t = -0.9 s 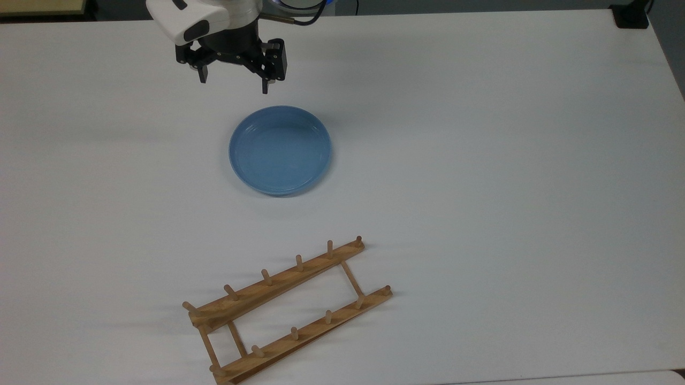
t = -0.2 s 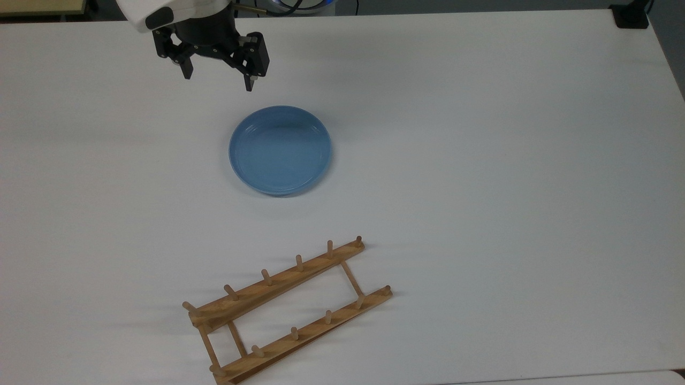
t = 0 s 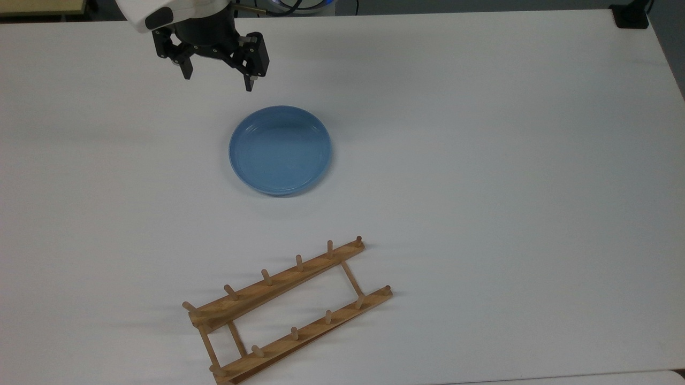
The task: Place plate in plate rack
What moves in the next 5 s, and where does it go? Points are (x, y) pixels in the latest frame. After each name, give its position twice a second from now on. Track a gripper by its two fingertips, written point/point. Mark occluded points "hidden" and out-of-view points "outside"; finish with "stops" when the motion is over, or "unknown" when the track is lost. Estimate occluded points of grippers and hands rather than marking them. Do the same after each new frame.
blue plate: (280, 151) (280, 151) (280, 151) (280, 151) (280, 151) (280, 151) (280, 151) (279, 153) (260, 160) (195, 188) (156, 223)
gripper: (193, 75)/(249, 86) (192, 75)/(250, 86) (160, 113)/(220, 126) (188, 139)/(233, 137) (198, 149)/(230, 143) (218, 156)/(242, 150) (233, 158)/(240, 157) (230, 158)/(235, 156) (212, 148)/(215, 148) (111, 166)/(115, 166) (77, 173)/(82, 175)

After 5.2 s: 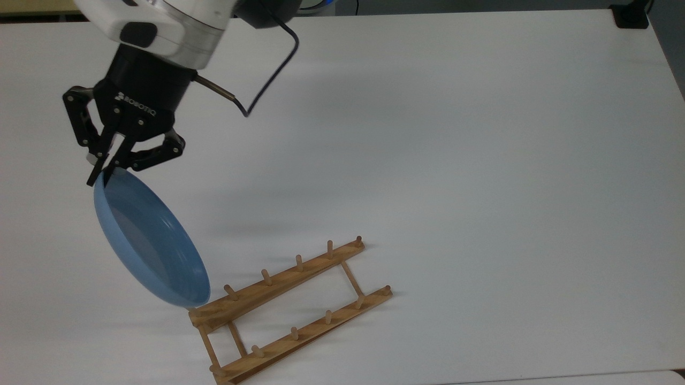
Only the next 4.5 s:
blue plate: (151, 237) (168, 263) (181, 296) (196, 308) (214, 314) (221, 320) (219, 325) stops
gripper: (93, 184)/(98, 186) (113, 201)/(118, 203) (130, 239)/(134, 241) (147, 253)/(151, 255) (168, 263)/(172, 265) (176, 271)/(181, 273) (147, 254)/(195, 279) (222, 229)/(287, 263) (261, 121)/(318, 137) (238, 47)/(296, 55)

